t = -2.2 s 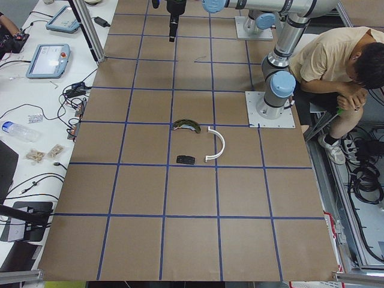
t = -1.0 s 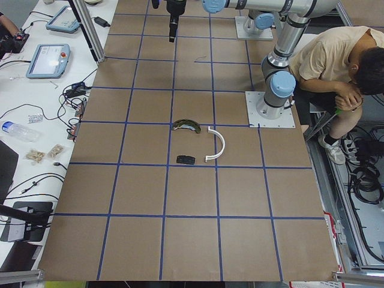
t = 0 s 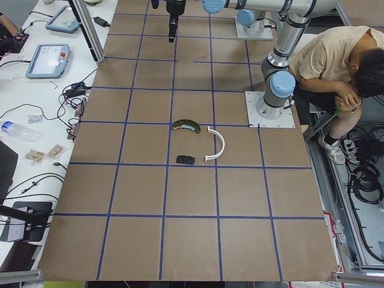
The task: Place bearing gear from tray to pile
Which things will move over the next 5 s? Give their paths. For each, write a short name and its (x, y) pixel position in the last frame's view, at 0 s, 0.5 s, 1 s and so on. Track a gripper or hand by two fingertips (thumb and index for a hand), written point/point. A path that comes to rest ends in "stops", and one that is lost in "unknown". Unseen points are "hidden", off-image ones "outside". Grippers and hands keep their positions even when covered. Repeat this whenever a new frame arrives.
green-handled reacher stick: (323, 125) (325, 124) (324, 122) (322, 119) (320, 116) stops
hand on the left: (359, 98)/(356, 106) (363, 96)/(361, 104) (363, 94)/(361, 101) (358, 92)/(355, 100) (352, 91)/(349, 99) (349, 90)/(346, 97) (351, 88)/(349, 96) (353, 87)/(351, 95) stops
hand on the right: (338, 100)/(339, 109) (340, 99)/(342, 108) (341, 97)/(342, 106) (337, 94)/(339, 102) (333, 91)/(335, 99) (332, 89)/(333, 96) (333, 88)/(334, 95) stops
robot's right gripper: outside outside outside outside outside outside outside outside outside (176, 18)/(176, 16) (182, 49)/(182, 47)

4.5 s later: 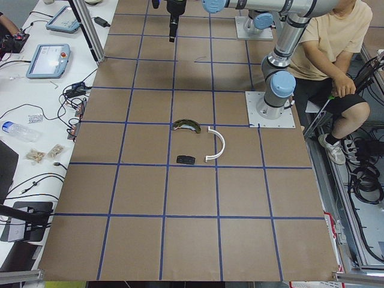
small black bearing gear: hidden hidden (187, 65) hidden hidden hidden hidden hidden hidden (186, 65) (182, 82)
green-handled reacher stick: (319, 114) (319, 114) (319, 114) (318, 112) (317, 109) (315, 106) (313, 102) (312, 100) stops
hand on the left: (354, 87)/(352, 94) (354, 87)/(352, 94) (354, 86)/(353, 94) (351, 83)/(349, 91) (344, 77)/(342, 86) (338, 72)/(335, 81) (333, 66)/(329, 75) (330, 64)/(326, 73) (327, 63)/(325, 71) stops
hand on the right: (335, 88)/(336, 95) (335, 88)/(336, 95) (335, 88)/(336, 95) (333, 85)/(334, 93) (330, 81)/(331, 88) (327, 78)/(328, 84) (322, 74)/(322, 81) (320, 72)/(320, 79) (319, 71)/(319, 78) stops
robot's left gripper: (172, 42)/(173, 30) (172, 42)/(173, 30) (172, 42)/(173, 30) (172, 44)/(173, 31) (181, 51)/(182, 40) (188, 69)/(188, 58) (188, 72)/(188, 62) (186, 71)/(186, 61) (187, 70)/(187, 64) (186, 67)/(186, 65) (182, 64)/(182, 61)
robot's right gripper: (176, 18)/(176, 16) (182, 49)/(182, 47) (188, 64)/(188, 62) (181, 58)/(182, 52) (173, 25)/(171, 16) (172, 2)/outside outside outside outside stops

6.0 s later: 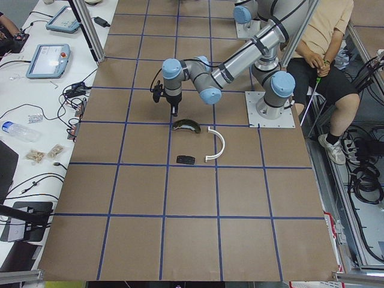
small black bearing gear: (175, 115) (179, 124) (183, 133) (185, 139) stops
small black bearing gear: hidden hidden hidden hidden hidden (190, 55) (189, 59) (188, 63) stops
green-handled reacher stick: (311, 98) (312, 100) (313, 101) (313, 104) (314, 107) (316, 106) (316, 106) (317, 106) (317, 105) (318, 103) (319, 102)
hand on the left: (324, 61)/(322, 69) (324, 64)/(322, 71) (325, 66)/(323, 73) (326, 69)/(324, 76) (327, 74)/(326, 81) (327, 79)/(326, 85) (327, 79)/(326, 86) (328, 80)/(326, 86) (329, 77)/(328, 83) (330, 71)/(331, 79) (331, 67)/(334, 75)
hand on the right: (319, 70)/(318, 76) (320, 72)/(319, 78) (321, 74)/(319, 80) (321, 77)/(320, 83) (322, 82)/(321, 88) (322, 86)/(321, 92) (323, 86)/(322, 92) (323, 86)/(322, 92) (325, 83)/(324, 89) (328, 76)/(326, 84) (331, 71)/(328, 79)
robot's left gripper: (176, 116)/(176, 112) (182, 137)/(183, 133) (184, 141)/(185, 134) (176, 133)/(180, 119) (176, 89)/(176, 75) (181, 51)/(181, 40) (183, 48)/(183, 36) (183, 48)/(183, 36) (185, 50)/(186, 39) (188, 62)/(188, 52) (189, 67)/(188, 58)
robot's right gripper: outside outside outside (180, 12)/(178, 11) (183, 35)/(182, 33) (191, 59)/(191, 56) (191, 65)/(190, 62) (179, 45)/(179, 37) (178, 20)/(177, 12) (179, 2)/outside outside

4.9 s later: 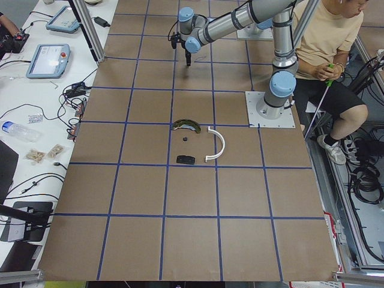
small black bearing gear: (187, 64) (187, 64) (187, 64) (187, 61) (189, 74) (193, 93) (188, 116) (181, 141) (184, 146) (187, 149) (188, 150)
green-handled reacher stick: (319, 102) (319, 99) (319, 97) (319, 95) (317, 93) (314, 92) (317, 95) (320, 99) stops
hand on the left: (331, 67)/(334, 75) (332, 67)/(335, 75) (332, 67)/(335, 75) (332, 68)/(334, 76) (329, 68)/(331, 76) (325, 68)/(328, 76) (330, 73)/(332, 82) (337, 80)/(338, 89) (337, 82)/(338, 90) stops
hand on the right: (331, 71)/(328, 79) (331, 71)/(329, 79) (331, 71)/(329, 79) (330, 72)/(327, 80) (329, 77)/(327, 84) (328, 84)/(326, 90) (327, 85)/(325, 92) (326, 85)/(324, 92) stops
robot's left gripper: (189, 66)/(188, 57) (187, 69)/(186, 60) (188, 68)/(188, 64) (187, 64)/(187, 61) (192, 66)/(191, 64) (194, 91)/(194, 88) (190, 126)/(191, 122) (182, 144)/(184, 140) (184, 145)/(186, 142) (183, 147)/(187, 138) (178, 144)/(184, 131)
robot's right gripper: (180, 0)/outside outside outside outside stops

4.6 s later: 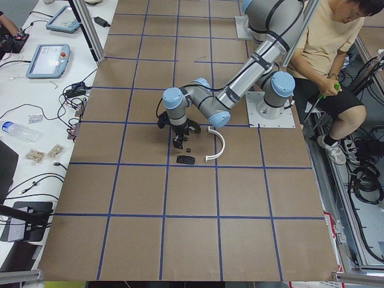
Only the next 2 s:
robot's left gripper: (181, 148)/(187, 136) (176, 138)/(181, 124) (171, 85)/(172, 72) (178, 49)/(177, 39) (173, 45)/(173, 33)

